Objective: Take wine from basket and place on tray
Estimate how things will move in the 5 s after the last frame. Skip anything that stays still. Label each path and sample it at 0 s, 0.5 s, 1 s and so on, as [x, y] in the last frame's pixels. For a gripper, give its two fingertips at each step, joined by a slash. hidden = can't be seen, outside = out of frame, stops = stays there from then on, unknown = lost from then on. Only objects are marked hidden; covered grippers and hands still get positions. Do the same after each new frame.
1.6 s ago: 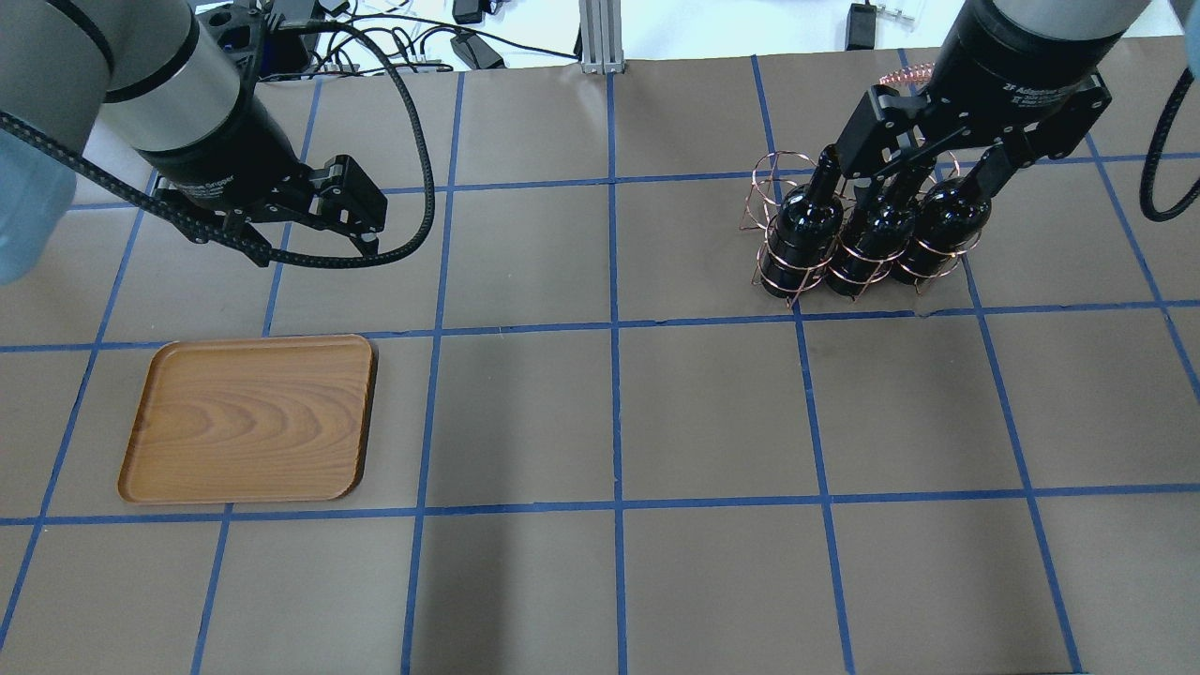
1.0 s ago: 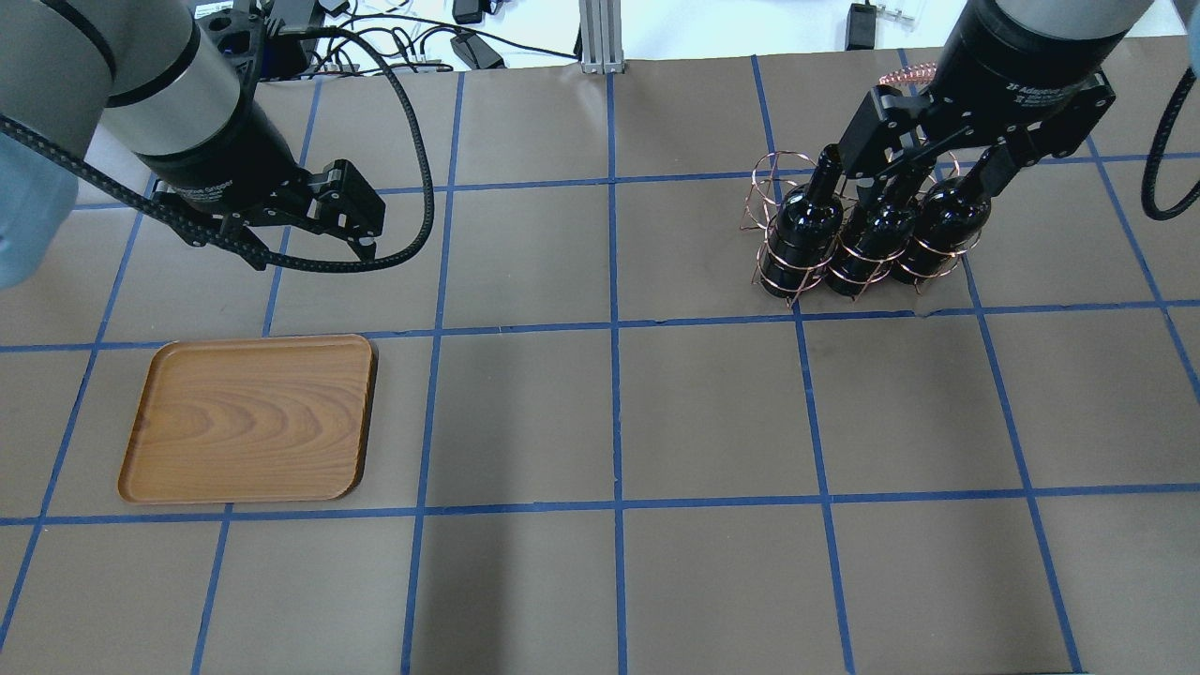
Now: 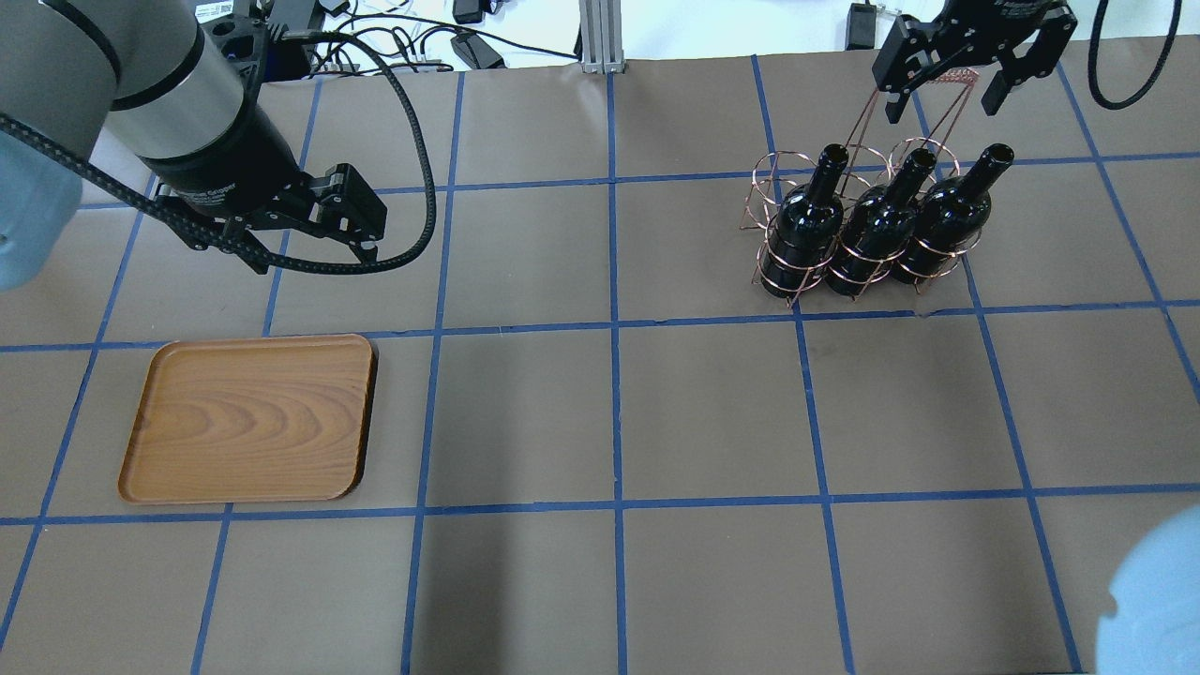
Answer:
dark wine bottle: [877, 229] [877, 229] [877, 229] [877, 229] [882, 216] [897, 193] [897, 229] [752, 306] [616, 335] [540, 351] [530, 362]
robot's left gripper: [266, 267]/[367, 261] [269, 275]/[369, 270] [269, 281]/[369, 276] [270, 283]/[370, 278] [269, 284]/[369, 279] [266, 276]/[366, 270] [231, 264]/[332, 253] [212, 254]/[313, 239] [182, 241]/[283, 222] stops
robot's right gripper: [896, 114]/[987, 107] [873, 150]/[956, 145] [876, 169]/[944, 164] [890, 178]/[939, 173] [900, 172]/[929, 169] [933, 117]/[967, 114] [926, 162]/[965, 159] [747, 260]/[784, 258] [596, 290]/[629, 294] [509, 313]/[538, 319] [493, 322]/[530, 332]

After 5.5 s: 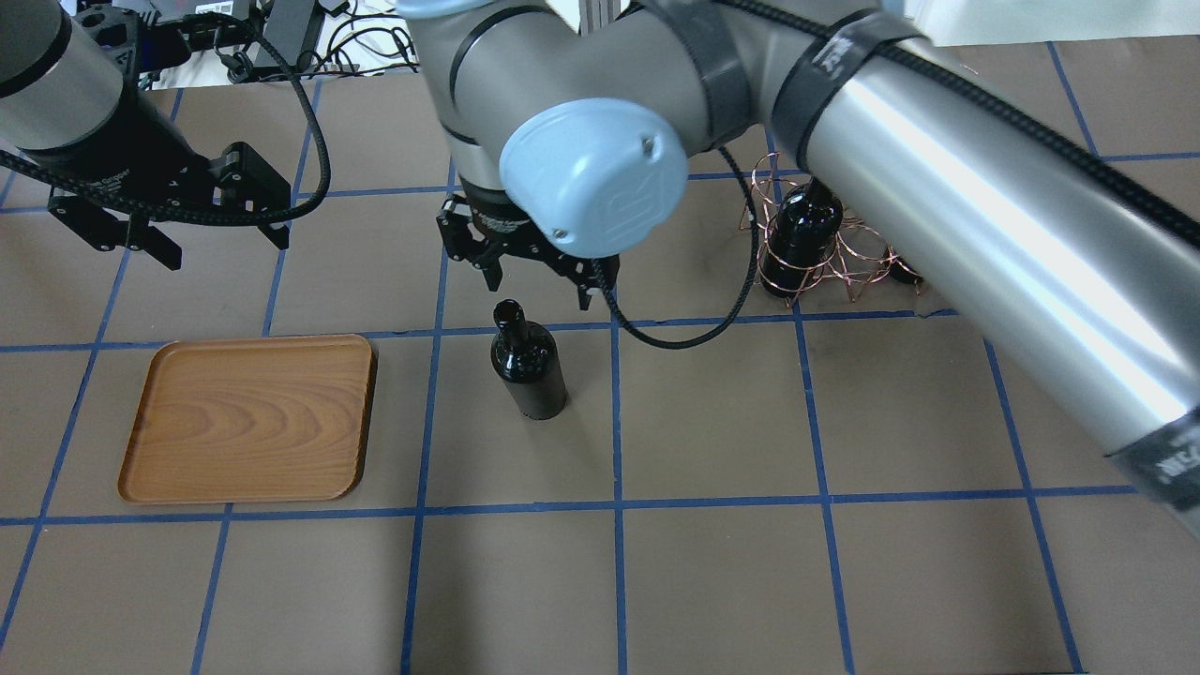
robot's left gripper: [177, 260]/[278, 241] [231, 260]/[331, 246] [362, 273]/[458, 267] [430, 294]/[519, 294] [472, 318]/[547, 323] [478, 320]/[535, 325] [489, 325]/[524, 328] [494, 326]/[522, 328] [499, 325]/[528, 327] [472, 319]/[554, 324] [491, 328]/[556, 331]
robot's right gripper: [510, 283]/[586, 299] [684, 210]/[788, 205] [804, 191]/[911, 174] [804, 155]/[913, 138] [805, 157]/[915, 141] stops

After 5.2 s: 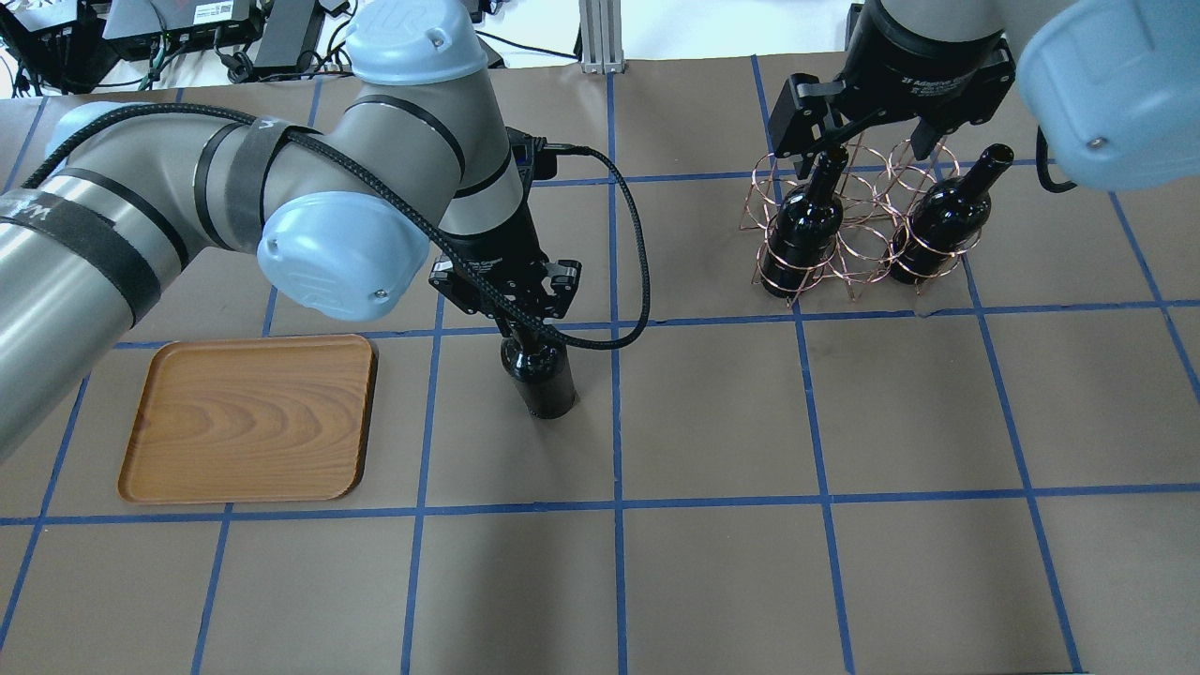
dark wine bottle: [538, 364] [477, 330] [384, 300] [228, 296] [189, 357] [193, 373] [198, 383] stops
robot's left gripper: [499, 331]/[549, 334] [494, 323]/[525, 325] [339, 249]/[371, 254] [157, 250]/[189, 255] [108, 318]/[137, 322] [103, 345]/[131, 349] [110, 350]/[137, 353] [103, 350]/[142, 354] [61, 328]/[146, 332] [136, 277]/[235, 270] [257, 266]/[357, 261]

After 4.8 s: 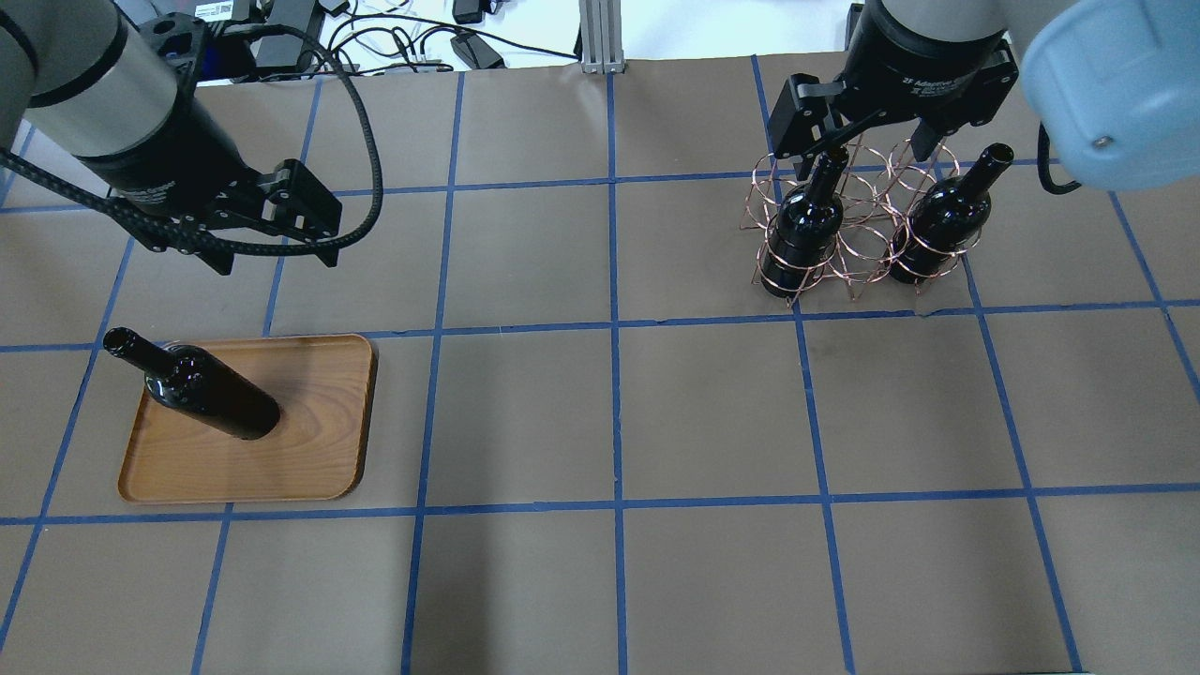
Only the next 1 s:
robot's left gripper: [225, 267]/[324, 259] [282, 267]/[384, 263] [264, 281]/[368, 278]
robot's right gripper: [803, 168]/[912, 151] [799, 173]/[908, 157] [790, 185]/[898, 172]

